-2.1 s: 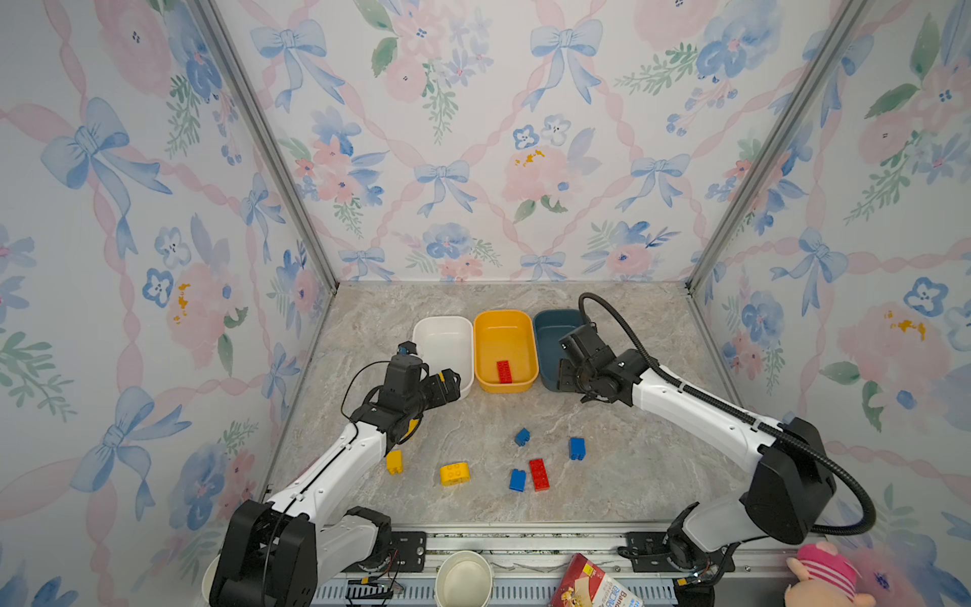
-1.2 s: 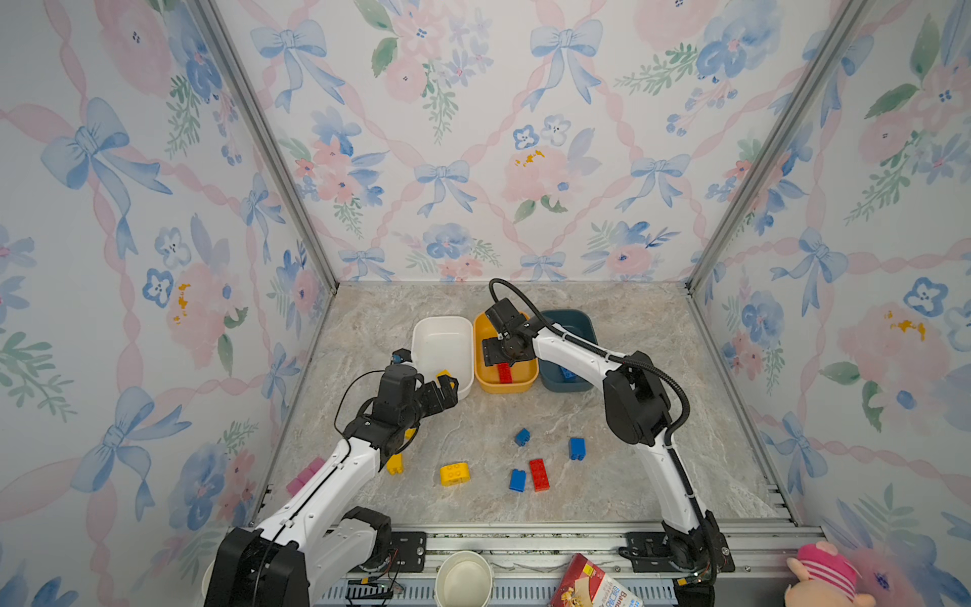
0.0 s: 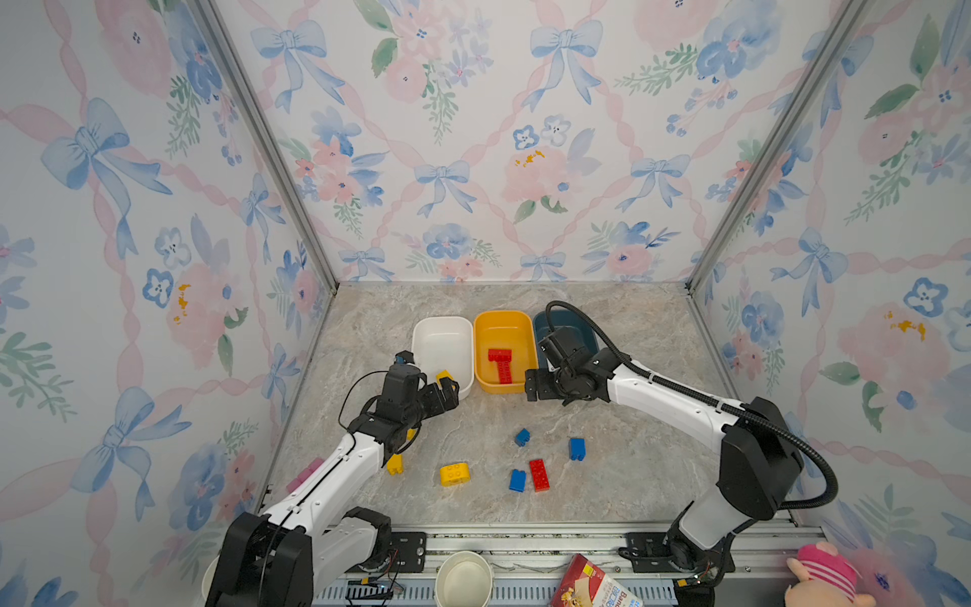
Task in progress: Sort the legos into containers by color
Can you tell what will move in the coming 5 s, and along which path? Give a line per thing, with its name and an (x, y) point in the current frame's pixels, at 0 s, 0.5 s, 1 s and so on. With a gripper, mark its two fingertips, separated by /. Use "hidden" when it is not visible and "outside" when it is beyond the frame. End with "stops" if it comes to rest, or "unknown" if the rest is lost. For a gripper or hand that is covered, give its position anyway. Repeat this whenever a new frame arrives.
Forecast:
blue lego brick: (577, 448) (577, 448) (577, 448) (577, 448) (577, 449) (583, 405) hidden hidden (580, 358) hidden hidden
robot's left gripper: (425, 398)/(457, 386) (426, 397)/(458, 386) (426, 398)/(458, 386) (427, 398)/(459, 386) (427, 397)/(459, 385) (427, 396)/(459, 384) (427, 395)/(459, 383) (427, 394)/(459, 383) (420, 399)/(453, 387) (400, 400)/(434, 384) (378, 406)/(407, 388)
robot's right gripper: (525, 388)/(560, 386) (551, 418)/(586, 418) (561, 436)/(589, 437) (565, 442)/(584, 443) (569, 443)/(582, 443) (575, 398)/(589, 399) (574, 351)/(586, 351) (566, 352)/(585, 351) (564, 344)/(587, 344) (564, 358)/(595, 357) (573, 369)/(610, 368)

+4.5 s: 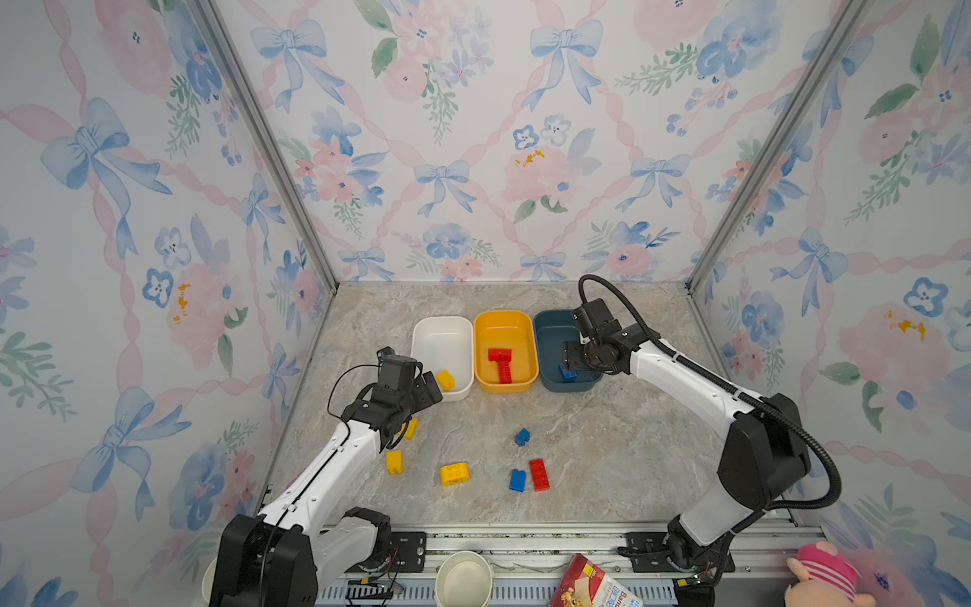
small red lego brick: hidden hidden (396, 410) (396, 410) (396, 410) (396, 413) (394, 413) hidden hidden (520, 375) (520, 375)
robot's left gripper: (400, 400)/(434, 384) (378, 406)/(407, 388) (379, 410)/(401, 394) (381, 417)/(402, 401) (385, 416)/(402, 402) (386, 415)/(397, 405) (385, 413)/(394, 405) (389, 384)/(398, 376) (469, 345)/(479, 341) (513, 357)/(524, 356) (510, 358)/(533, 354)
robot's right gripper: (564, 358)/(595, 357) (573, 369)/(610, 368) (578, 377)/(616, 377) (581, 379)/(621, 380) (581, 379)/(621, 380) (581, 379)/(620, 381) (581, 379)/(620, 381) (581, 382)/(620, 384) (582, 384)/(622, 388) (582, 388)/(622, 391) (580, 395)/(621, 399)

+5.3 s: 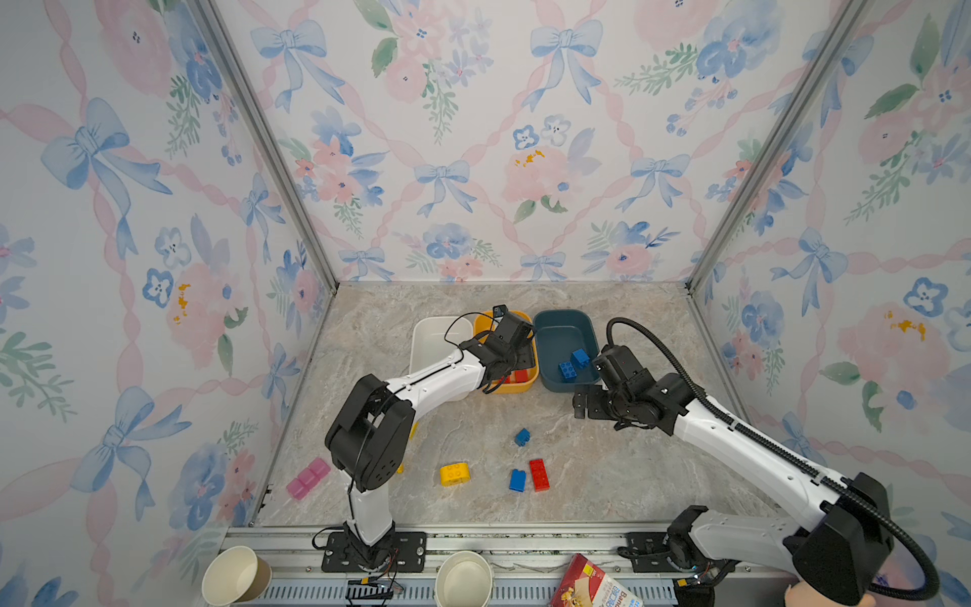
robot's left gripper: (504, 356)/(530, 351) (465, 361)/(495, 353) (432, 373)/(465, 359) (424, 378)/(457, 362) (425, 376)/(457, 361) (425, 376)/(457, 360) (426, 375)/(458, 360) (426, 385)/(458, 369) (421, 398)/(454, 384) (411, 405)/(446, 391) (402, 414)/(434, 406)
robot's right gripper: (574, 402)/(614, 404) (541, 430)/(577, 417) (508, 448)/(535, 423) (509, 449)/(531, 429) (516, 443)/(527, 432) (518, 440)/(528, 432) (547, 392)/(559, 386) (563, 351)/(575, 349) (555, 350)/(572, 346) (553, 351)/(573, 348) (560, 355)/(585, 351)

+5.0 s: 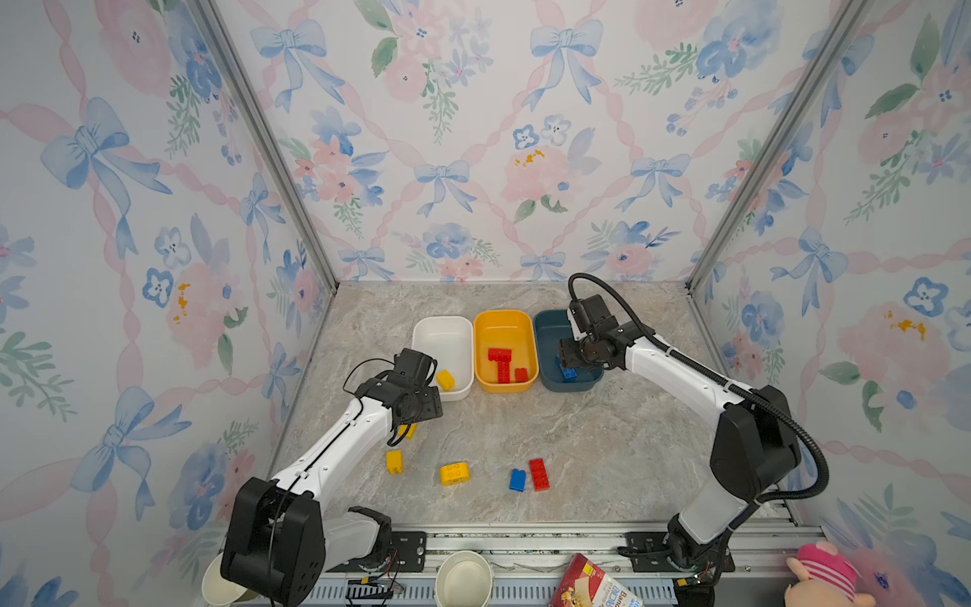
yellow lego brick: (408, 428) (408, 428) hidden hidden hidden hidden hidden hidden hidden hidden (457, 366)
robot's left gripper: (402, 414)/(434, 406) (398, 424)/(427, 415) (403, 433)/(427, 425) (410, 433)/(420, 430) (408, 422)/(419, 418) (413, 389)/(424, 385) (435, 367)/(446, 364) (446, 364)/(462, 362) (443, 362)/(468, 358) (437, 375)/(468, 368) (432, 382)/(465, 374)
robot's right gripper: (560, 355)/(585, 351) (570, 360)/(598, 357) (577, 359)/(605, 356) (578, 361)/(607, 359) (578, 363)/(607, 361) (573, 374)/(605, 373) (570, 380)/(608, 380) (571, 380)/(608, 381) (566, 386)/(602, 386) (544, 429)/(581, 421) (533, 466)/(563, 452)

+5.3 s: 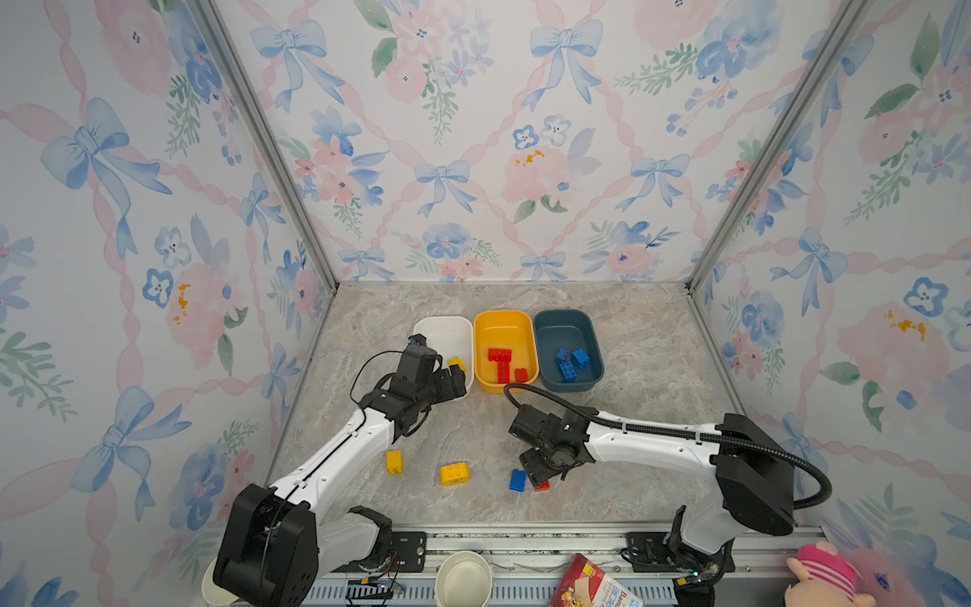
long red lego brick: (539, 473) (539, 473) (539, 475) (540, 476) (539, 460) (529, 390) (523, 361) (522, 360) (522, 360) hidden hidden
robot's left gripper: (431, 385)/(464, 376) (430, 388)/(463, 378) (430, 388)/(463, 378) (429, 388)/(463, 378) (430, 388)/(463, 378) (430, 390)/(465, 380) (429, 400)/(463, 390) (428, 401)/(462, 391) (428, 403)/(461, 392) (425, 424)/(461, 413) (432, 457)/(470, 447)
robot's right gripper: (530, 473)/(556, 458) (530, 478)/(553, 464) (528, 477)/(546, 465) (532, 476)/(543, 469) (530, 461)/(541, 454) (524, 384)/(536, 381) (514, 351)/(526, 349) (510, 358)/(528, 355) (508, 357)/(530, 353) (513, 365)/(542, 359) (522, 395)/(557, 386)

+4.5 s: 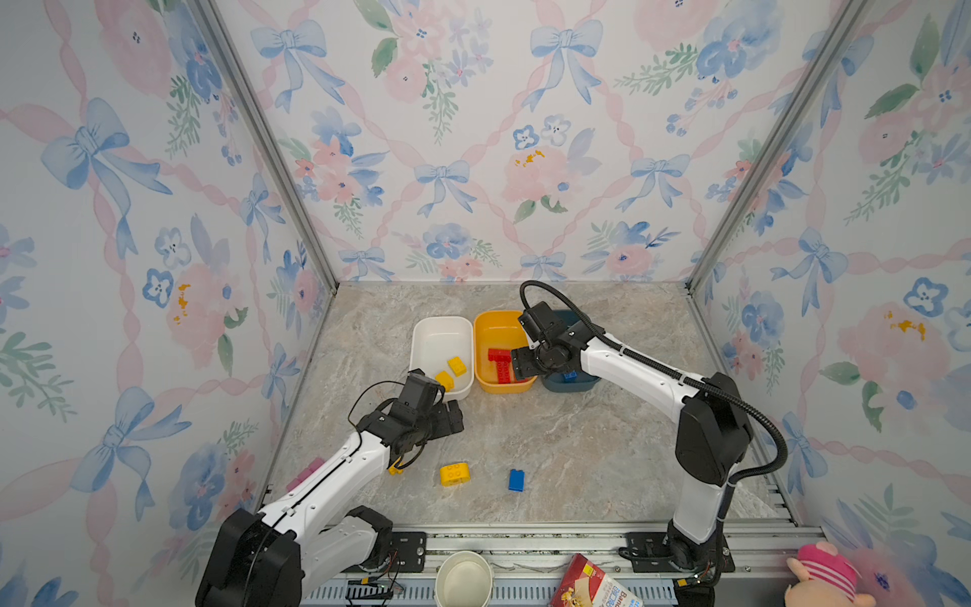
large yellow lego brick: (454, 473) (454, 473) (454, 473) (454, 473) (454, 473) hidden hidden hidden hidden (434, 369) (434, 369)
robot's left gripper: (426, 427)/(461, 416) (433, 458)/(471, 449) (437, 473)/(473, 465) (441, 478)/(473, 471) (445, 478)/(470, 473) (453, 455)/(477, 449) (440, 397)/(464, 389) (431, 361)/(454, 355) (424, 363)/(450, 357) (423, 357)/(453, 350) (422, 357)/(455, 348)
robot's right gripper: (513, 367)/(543, 361) (524, 395)/(558, 387) (536, 405)/(572, 398) (538, 402)/(575, 396) (539, 404)/(575, 398) (540, 404)/(576, 399) (539, 406)/(575, 401) (538, 406)/(575, 402) (537, 406)/(574, 403) (535, 409)/(572, 405) (528, 424)/(563, 413)

